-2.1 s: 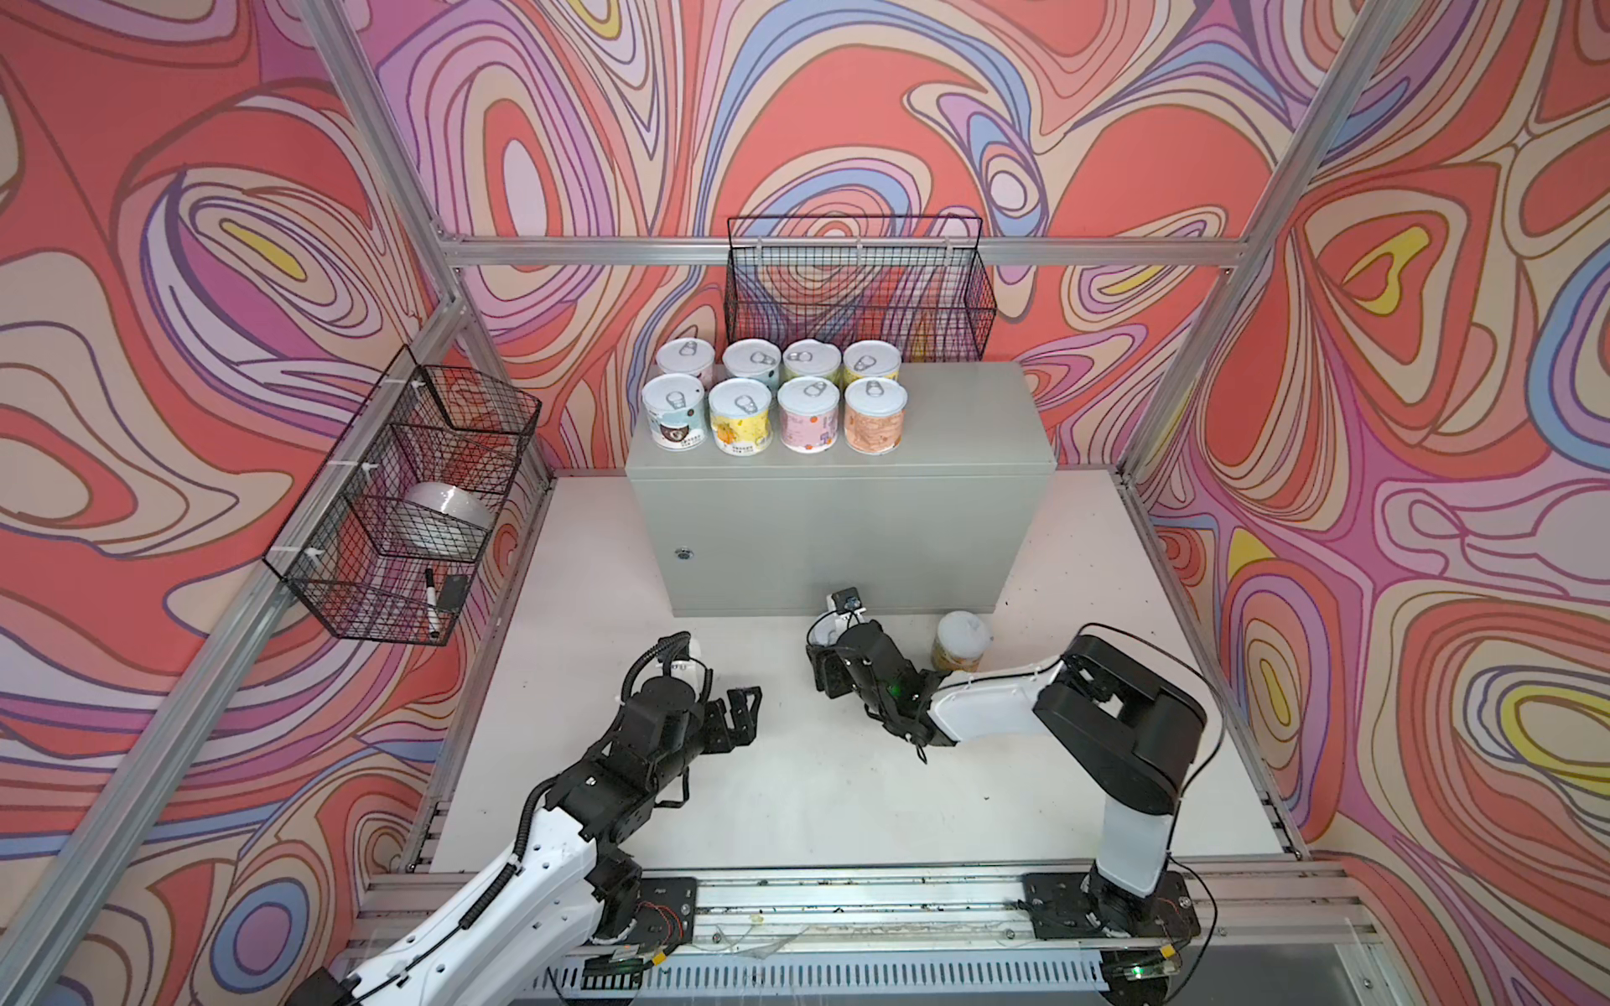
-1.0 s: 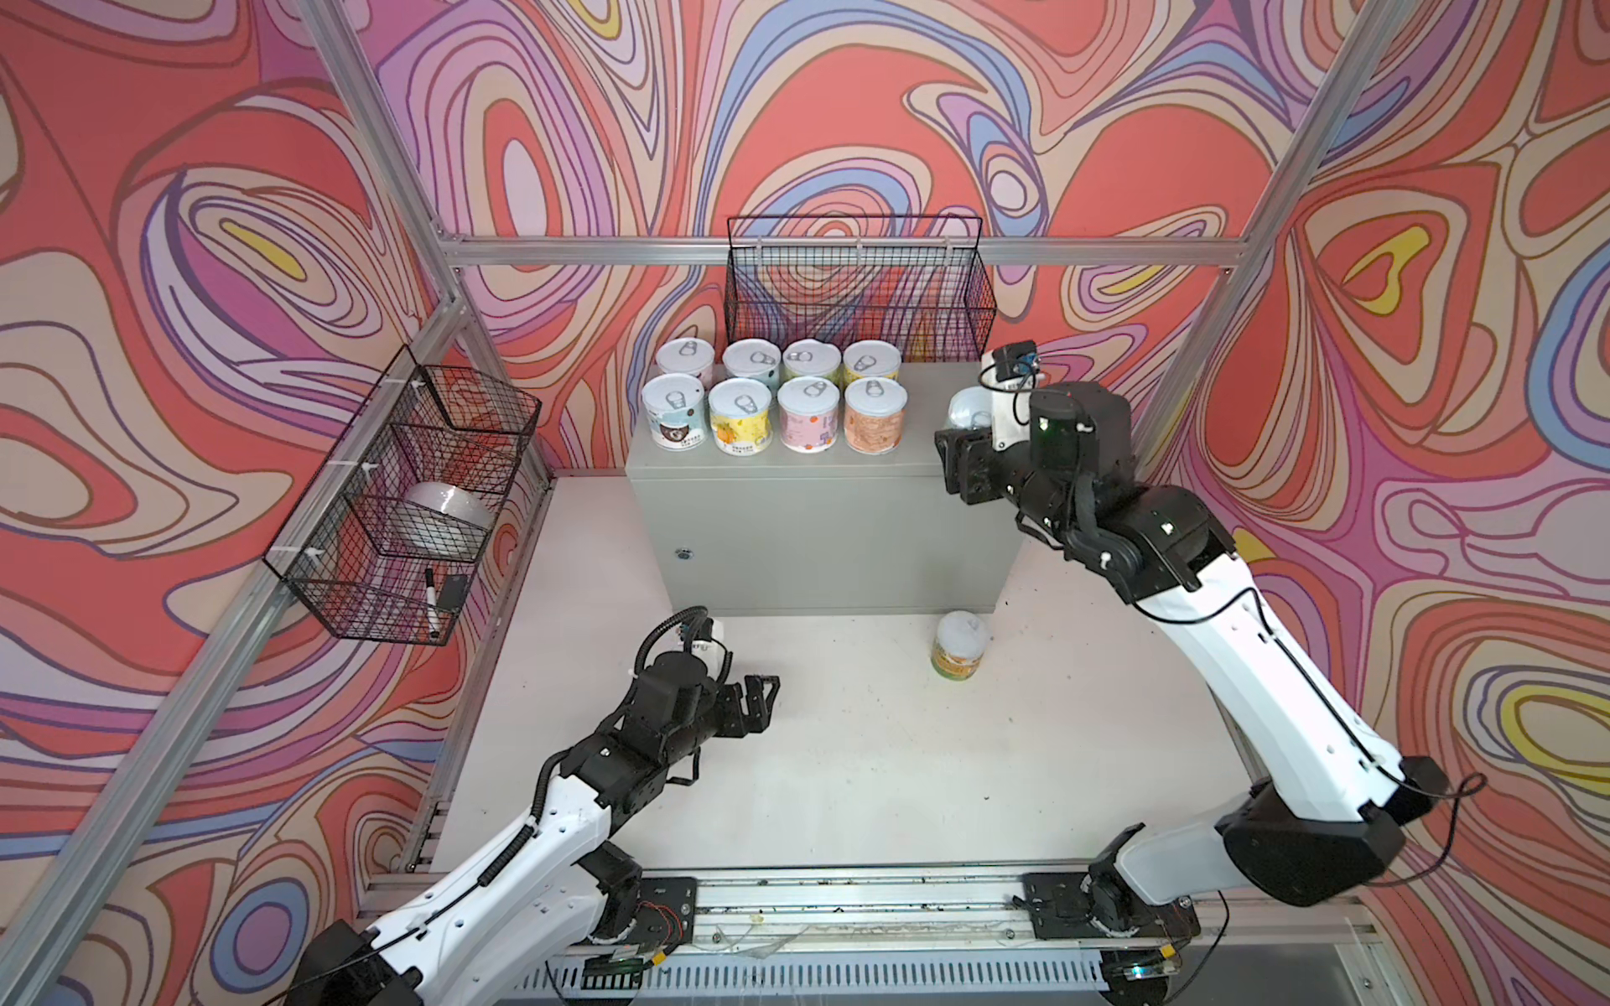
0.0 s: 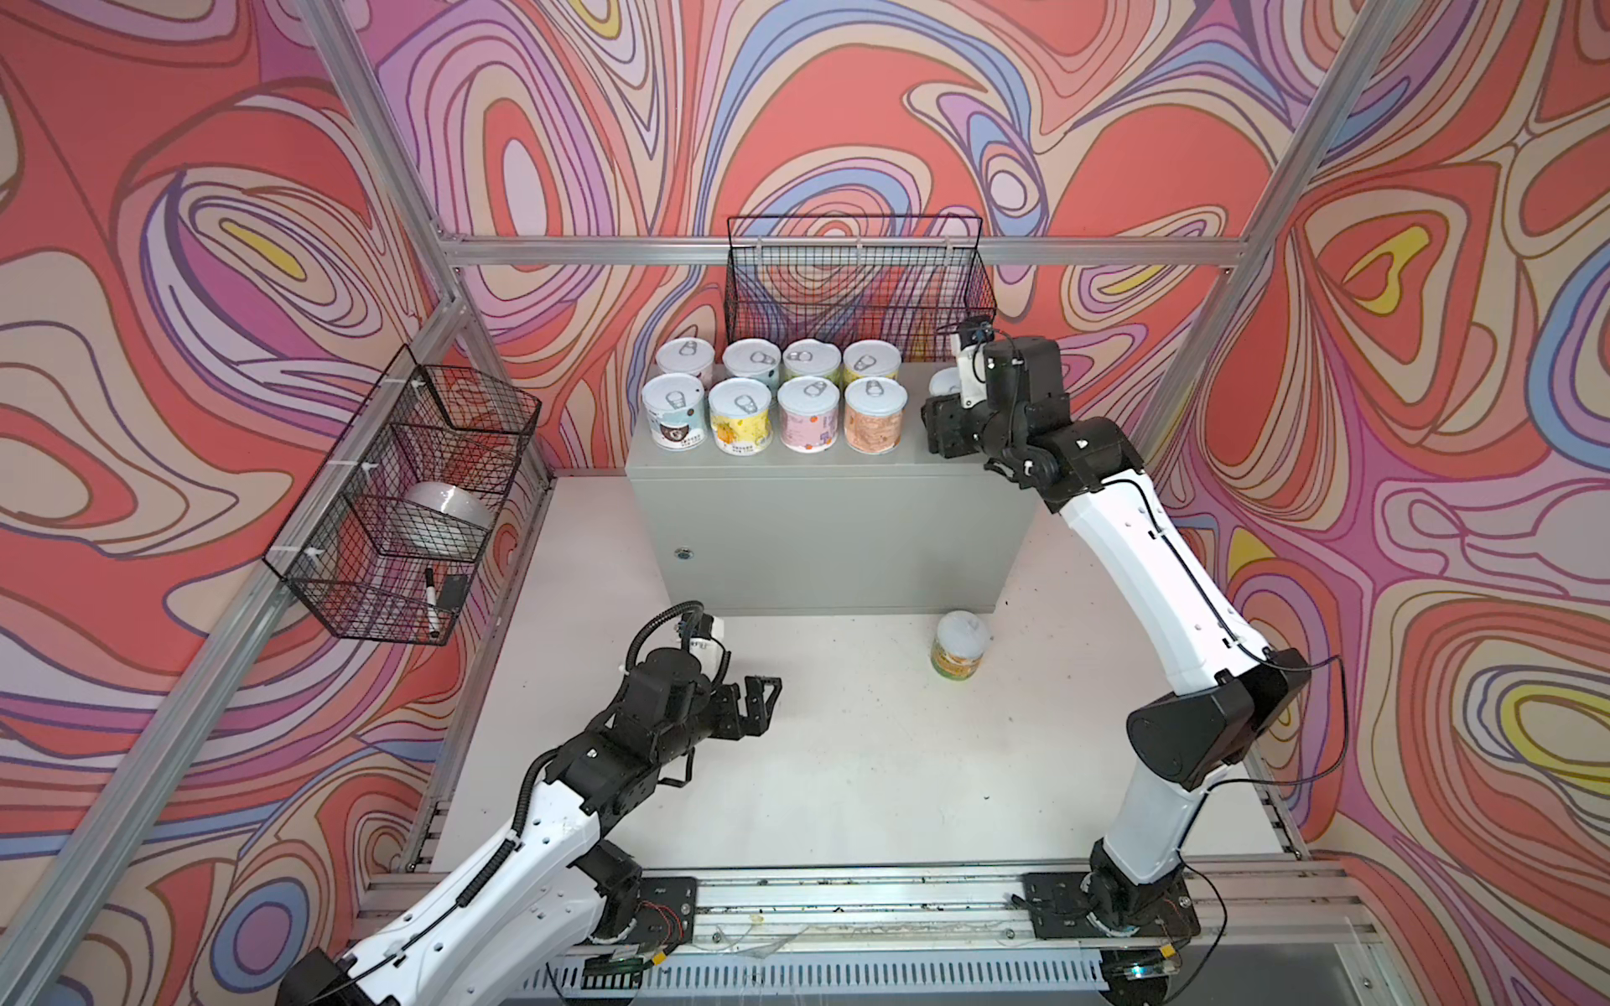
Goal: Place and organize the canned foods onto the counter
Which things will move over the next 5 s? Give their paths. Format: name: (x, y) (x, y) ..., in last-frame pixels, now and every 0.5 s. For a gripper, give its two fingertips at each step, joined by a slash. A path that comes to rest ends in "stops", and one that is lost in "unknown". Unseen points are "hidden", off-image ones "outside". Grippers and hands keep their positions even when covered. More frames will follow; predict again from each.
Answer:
light blue can: (946, 405) (946, 405) (950, 409) (951, 408) (952, 407) (952, 404) (945, 392) (931, 376) stops
robot's right gripper: (926, 412)/(974, 401) (921, 410)/(970, 402) (918, 380)/(985, 370) (940, 374)/(999, 364) (964, 436)/(1014, 421) (945, 438)/(987, 427) (931, 410)/(965, 401) (921, 395)/(955, 388) (929, 390)/(970, 382) (998, 479)/(1057, 462) (979, 625)/(1037, 618)

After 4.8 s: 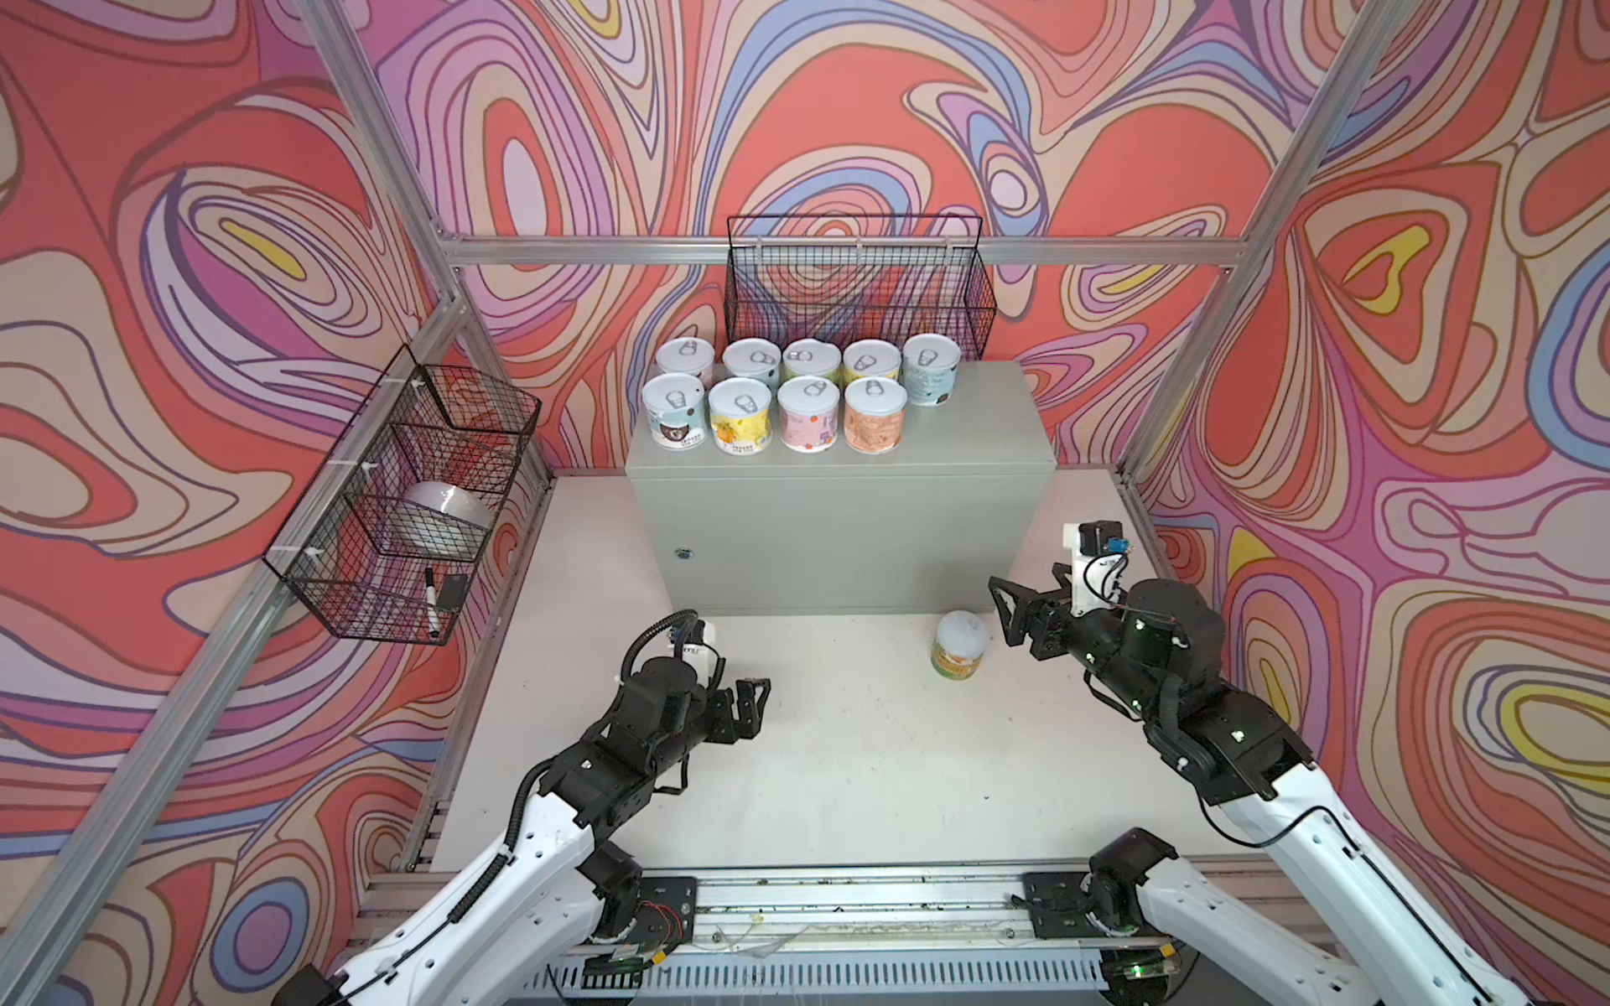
orange and green can: (958, 646) (958, 646) (958, 646) hidden hidden hidden hidden (987, 543) (961, 433) (953, 419) (946, 405)
robot's left gripper: (715, 683)/(768, 685) (740, 692)/(793, 700) (752, 687)/(804, 695) (753, 684)/(806, 692) (751, 681)/(804, 688) (749, 678)/(802, 685) (745, 678)/(799, 685) (730, 681)/(786, 690) stops
robot's right gripper: (990, 581)/(1050, 569) (964, 649)/(1022, 646) (947, 645)/(1003, 646) (933, 649)/(988, 651) (929, 630)/(981, 633) (923, 627)/(970, 633) (935, 639)/(980, 642) (963, 536)/(1017, 535) (929, 434)/(986, 426) (937, 406)/(991, 401) (915, 397)/(966, 394)

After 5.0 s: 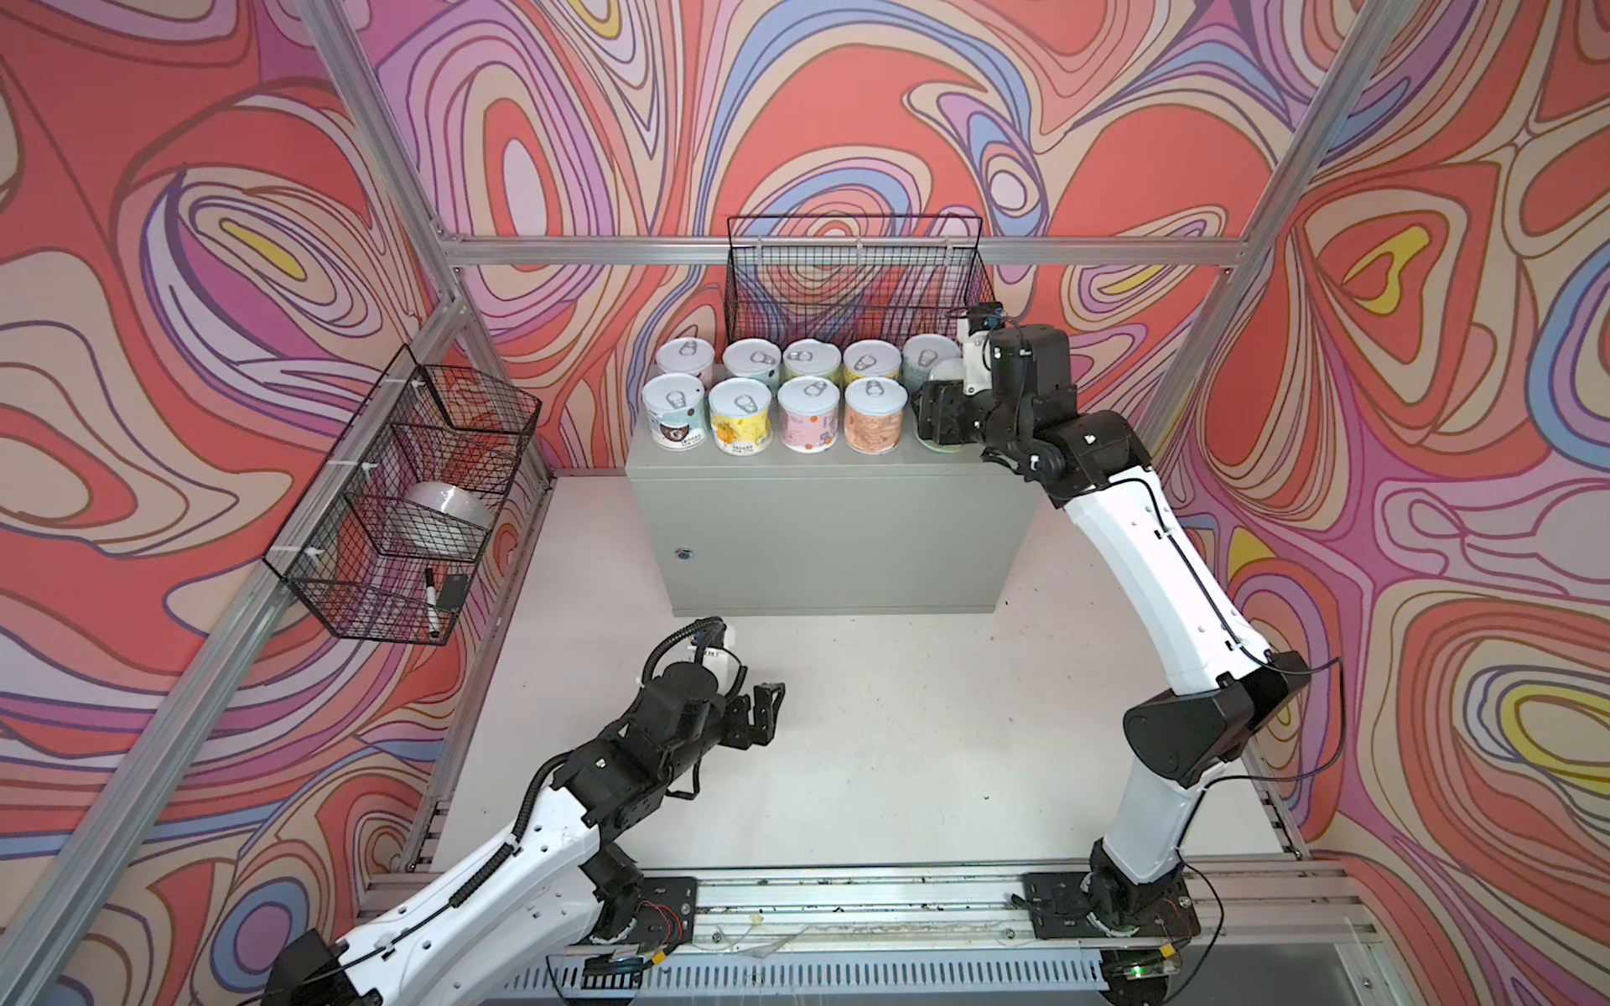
robot's left gripper: (726, 680)/(782, 689) (727, 681)/(782, 690) (727, 682)/(783, 691) (727, 682)/(783, 691) (727, 680)/(783, 689) (727, 679)/(783, 688) (724, 677)/(780, 685) (700, 665)/(763, 670) (634, 624)/(706, 621) (582, 631)/(648, 619) (598, 618)/(660, 608)
robot's right gripper: (915, 397)/(966, 394) (905, 387)/(968, 384) (906, 377)/(967, 376) (922, 346)/(987, 345) (986, 351)/(1058, 355) (982, 418)/(1050, 421) (956, 422)/(1020, 422) (983, 456)/(1053, 458) (984, 591)/(1046, 592) (993, 598)/(1055, 604) (1036, 597)/(1098, 610)

